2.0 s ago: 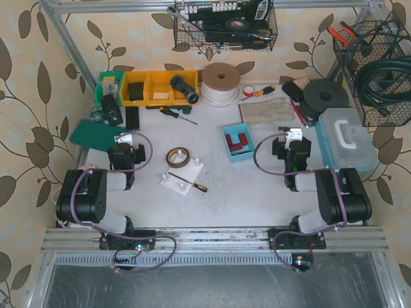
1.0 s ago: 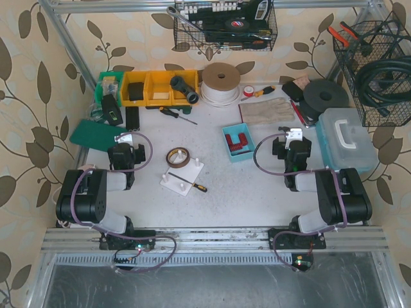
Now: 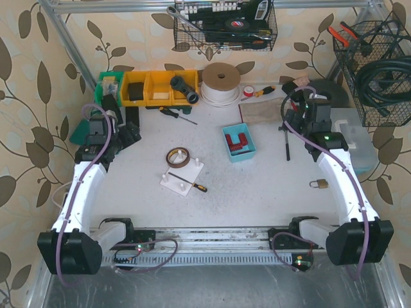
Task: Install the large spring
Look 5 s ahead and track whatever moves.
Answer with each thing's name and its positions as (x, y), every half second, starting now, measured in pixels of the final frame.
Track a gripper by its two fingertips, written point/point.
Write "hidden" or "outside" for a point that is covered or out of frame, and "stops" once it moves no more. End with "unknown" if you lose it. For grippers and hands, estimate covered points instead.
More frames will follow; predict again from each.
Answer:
brown tape roll: (178, 157) (178, 157) (178, 157) (178, 157) (178, 156) (177, 152) (173, 138) (163, 129) (155, 127) (154, 129) hidden
robot's left gripper: (120, 139)/(138, 129) (152, 152)/(161, 150) (159, 158)/(167, 156) (163, 156)/(170, 155) (168, 158)/(172, 157) (168, 154)/(170, 154) (166, 140)/(168, 140) (147, 136)/(150, 135) (143, 130)/(148, 128) (140, 131)/(149, 127) (174, 142)/(182, 143)
robot's right gripper: (288, 115)/(315, 122) (255, 143)/(278, 143) (238, 149)/(258, 144) (234, 149)/(254, 142) (235, 148)/(255, 142) (236, 148)/(256, 141) stops

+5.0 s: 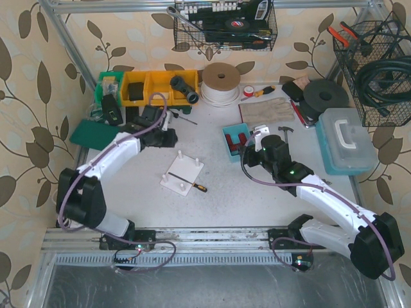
file with black and yellow handle: (189, 182) (189, 182) hidden hidden hidden hidden hidden (140, 149) (137, 157) (135, 162) (135, 162)
robot's left gripper: (169, 139)/(177, 140) (206, 173)/(207, 182) (205, 189)/(202, 199) (205, 185)/(202, 195) (203, 188)/(201, 193) (204, 187)/(202, 190) (205, 162)/(205, 166) (155, 128)/(158, 130) (137, 143)/(141, 144) (132, 145)/(146, 148) (133, 131)/(153, 129)
robot's right gripper: (238, 147)/(258, 140) (245, 146)/(266, 142) (251, 146)/(272, 143) (251, 146)/(273, 143) (251, 146)/(273, 143) (252, 146)/(273, 144) (252, 146)/(273, 144) (252, 147)/(273, 145) (252, 147)/(273, 145) (252, 147)/(273, 145) (251, 148)/(270, 145)

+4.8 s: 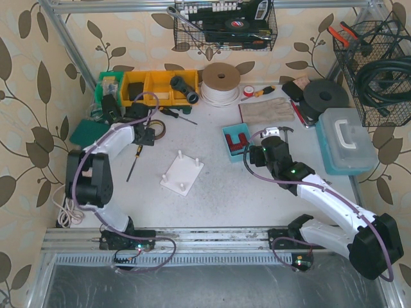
red spring: (243, 139) hidden hidden hidden hidden hidden hidden (227, 141) (220, 144) (211, 148) (207, 149)
robot's left gripper: (132, 138)/(150, 140) (137, 131)/(156, 126) (159, 141)/(173, 138) (156, 147)/(172, 146) (153, 143)/(170, 143) (152, 143)/(171, 142) (153, 143)/(171, 143) (169, 139)/(182, 140) (186, 144)/(196, 145) (199, 149)/(208, 149) (204, 147)/(211, 146)
robot's right gripper: (252, 147)/(273, 145) (248, 140)/(260, 137) (238, 135)/(247, 133) (239, 139)/(246, 137) (238, 141)/(246, 139) (239, 141)/(245, 139) (238, 133)/(244, 131) (233, 132)/(240, 128) (218, 152)/(223, 147) (209, 153)/(213, 147) (207, 155)/(212, 149)

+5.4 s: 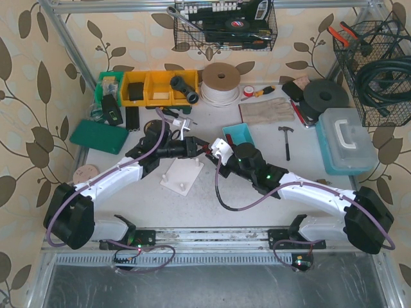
red spring: (206, 150) (205, 151) (195, 152) (175, 148) hidden hidden hidden hidden (180, 155) stops
robot's left gripper: (207, 146)/(210, 145) (206, 149)/(209, 148) (191, 143)/(196, 143) (168, 141)/(174, 142) (175, 139)/(182, 141) (178, 142)/(184, 144) (178, 149)/(184, 150) (176, 146)/(187, 149) (163, 139)/(181, 142) (153, 145)/(172, 147) (152, 145)/(172, 147)
robot's right gripper: (207, 155)/(211, 149) (205, 158)/(213, 147) (208, 158)/(227, 140) (221, 146)/(244, 134) (233, 143)/(257, 135) (233, 143)/(257, 135) (234, 144)/(258, 136) (235, 143)/(258, 136) (239, 137)/(252, 134) (231, 137)/(240, 134) (227, 143)/(237, 140)

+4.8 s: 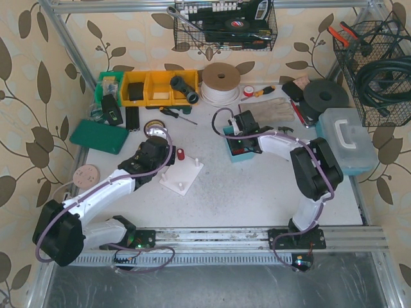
red spring: (229, 140) (229, 140) (229, 140) (231, 132) (223, 135) (208, 144) (202, 147) (202, 146) (194, 146) (169, 150) hidden
robot's left gripper: (153, 145)/(172, 147) (152, 146)/(172, 148) (153, 146)/(172, 149) (153, 147)/(173, 150) (165, 144)/(181, 145) (176, 143)/(192, 142) (195, 142)/(203, 140) (201, 144)/(206, 141) (202, 144)/(205, 142) (172, 141)/(178, 140) (141, 155)/(148, 155)
robot's right gripper: (228, 142)/(238, 140) (229, 144)/(237, 142) (230, 144)/(236, 142) (230, 137)/(235, 135) (228, 138)/(233, 135) (208, 150)/(212, 144) (202, 154)/(206, 148) (204, 152)/(208, 146) (203, 155)/(211, 144) (206, 150)/(226, 132) (223, 142)/(246, 130)

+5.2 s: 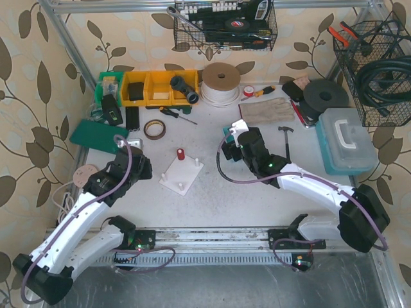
robot's left gripper: (141, 162)/(148, 161) (154, 169)/(160, 169) (156, 167)/(163, 167) (159, 168)/(165, 168) (160, 168)/(167, 168) (155, 168)/(169, 169) (154, 157)/(173, 158) (156, 151)/(175, 150) (153, 149)/(172, 147) stops
robot's right gripper: (224, 141)/(247, 130) (225, 142)/(247, 131) (224, 143)/(246, 132) (224, 143)/(246, 132) (224, 145)/(245, 133) (223, 145)/(245, 133) (235, 134)/(250, 129) (235, 143)/(247, 138) (232, 153)/(246, 147) (232, 152)/(243, 147) (233, 140)/(243, 136)

